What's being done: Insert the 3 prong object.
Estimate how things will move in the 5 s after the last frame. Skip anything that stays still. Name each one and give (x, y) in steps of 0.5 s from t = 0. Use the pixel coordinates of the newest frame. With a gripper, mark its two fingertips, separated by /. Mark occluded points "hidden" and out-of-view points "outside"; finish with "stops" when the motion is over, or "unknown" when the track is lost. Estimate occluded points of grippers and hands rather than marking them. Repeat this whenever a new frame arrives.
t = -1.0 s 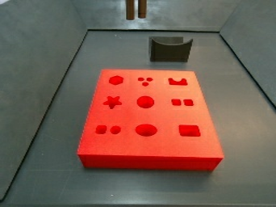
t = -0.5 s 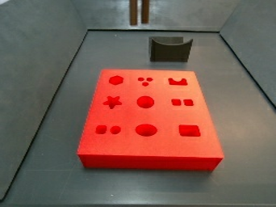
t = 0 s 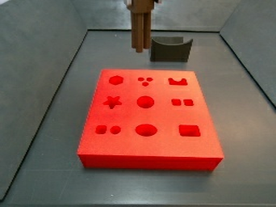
brown three-prong peg: (141, 17) (149, 24) (154, 28) (154, 45) (148, 56) (150, 58) (154, 60) (150, 60) (147, 68) (149, 75) (150, 77)
gripper: (153, 1)/(130, 3) (160, 13)/(140, 17) (165, 16)/(148, 19) (164, 39)/(147, 42) (159, 50)/(143, 53) (157, 51)/(142, 55) (164, 51)/(149, 54) (160, 52)/(145, 55) (155, 63)/(140, 65) (157, 69)/(142, 72) (158, 73)/(143, 75)

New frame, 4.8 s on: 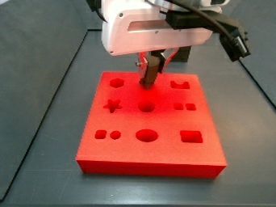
red block with shaped holes: (150, 120) (148, 119) (147, 120) (147, 119) (149, 119) (150, 119) (150, 119) (143, 117) (137, 114) stops
gripper: (158, 72)/(143, 75) (158, 73)/(143, 74) (158, 74)/(142, 75) (159, 74)/(143, 75) (160, 73)/(144, 75) (164, 73)/(148, 75) (163, 73)/(148, 75) (157, 74)/(141, 74) (154, 73)/(139, 72) (156, 73)/(140, 74) (156, 75)/(140, 76)

